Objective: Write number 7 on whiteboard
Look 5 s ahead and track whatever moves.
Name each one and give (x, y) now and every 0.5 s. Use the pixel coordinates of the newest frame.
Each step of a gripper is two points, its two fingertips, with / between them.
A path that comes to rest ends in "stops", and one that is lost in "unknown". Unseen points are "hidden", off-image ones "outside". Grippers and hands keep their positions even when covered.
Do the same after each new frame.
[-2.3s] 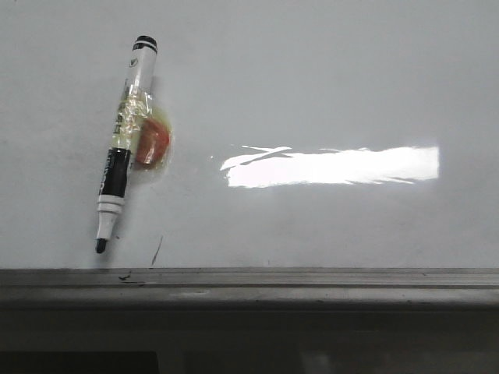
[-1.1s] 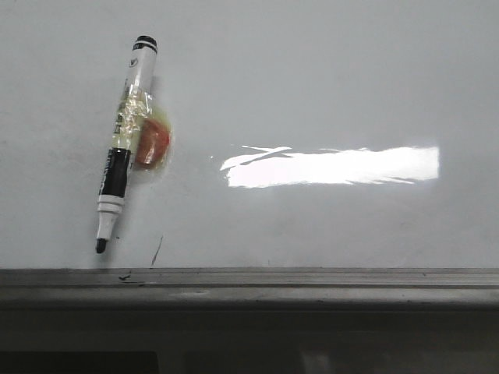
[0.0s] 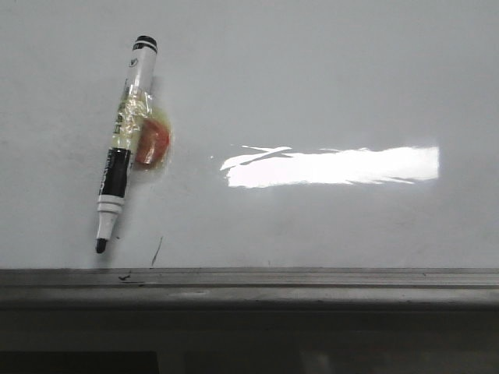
black and white marker with taped red magnet: (129, 139) (129, 139) (129, 139) (129, 139) (129, 139) (129, 139) (129, 139) (129, 139) (129, 139) (123, 139) (140, 100)
left gripper: outside outside outside outside outside outside outside outside (123, 170)/(66, 187) (136, 188)/(119, 185) (133, 187)/(121, 160)

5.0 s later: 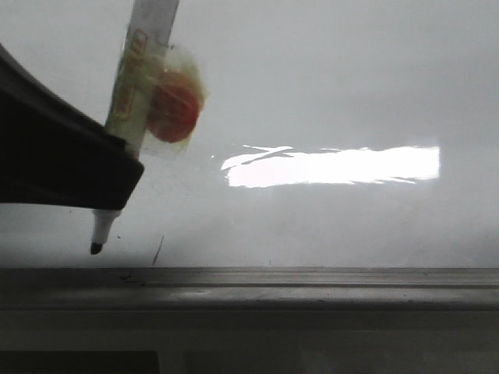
black and white marker with taped red magnet: (140, 100) (148, 84) (153, 76) (154, 88) (218, 38) (281, 0) (315, 0) (296, 9) (277, 17) (289, 16) (351, 0)
left gripper: (133, 187)/(121, 160) (143, 185)/(128, 155) (149, 185)/(133, 155) (148, 197)/(133, 162) outside outside outside outside outside outside outside
right gripper: outside outside (51, 23)/(97, 12) (72, 38)/(114, 30) outside outside outside outside (246, 0)/(261, 0) (262, 1)/(277, 0) outside

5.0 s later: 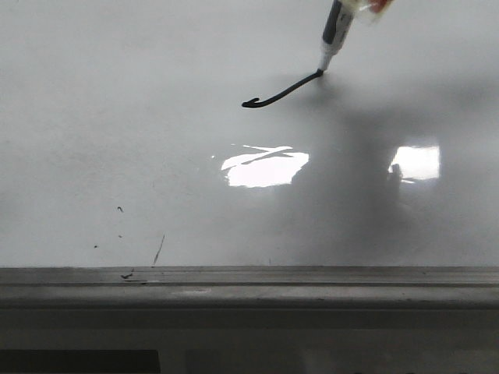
black and white marker with taped red magnet: (351, 0) (340, 109) hidden (218, 0) (187, 12) (189, 43) (192, 38) (175, 36) (146, 50) (143, 81) (152, 92)
left gripper: outside outside outside (55, 17)/(37, 35) (150, 150)/(131, 125) (185, 190)/(179, 161) (188, 182)/(181, 160) (181, 155)/(169, 148) (166, 134)/(145, 143) (163, 163)/(141, 172) (174, 171)/(150, 180)
right gripper: outside (302, 76)/(324, 74) outside outside outside (136, 4)/(168, 0) (112, 25)/(151, 19) (97, 37)/(140, 31) outside outside outside

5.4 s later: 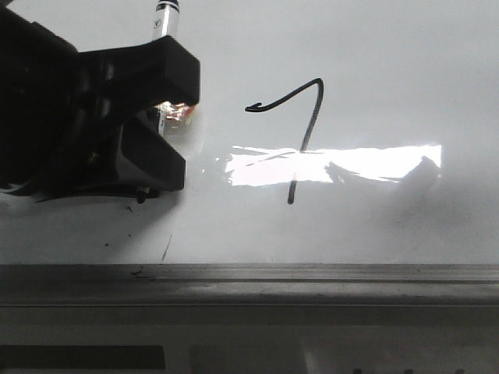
black and white marker with taped red magnet: (161, 97) (173, 114) (180, 124) (178, 122) stops
left gripper: (184, 175)/(160, 183) (192, 176)/(163, 180) (196, 176)/(165, 178) outside outside outside outside outside outside outside outside

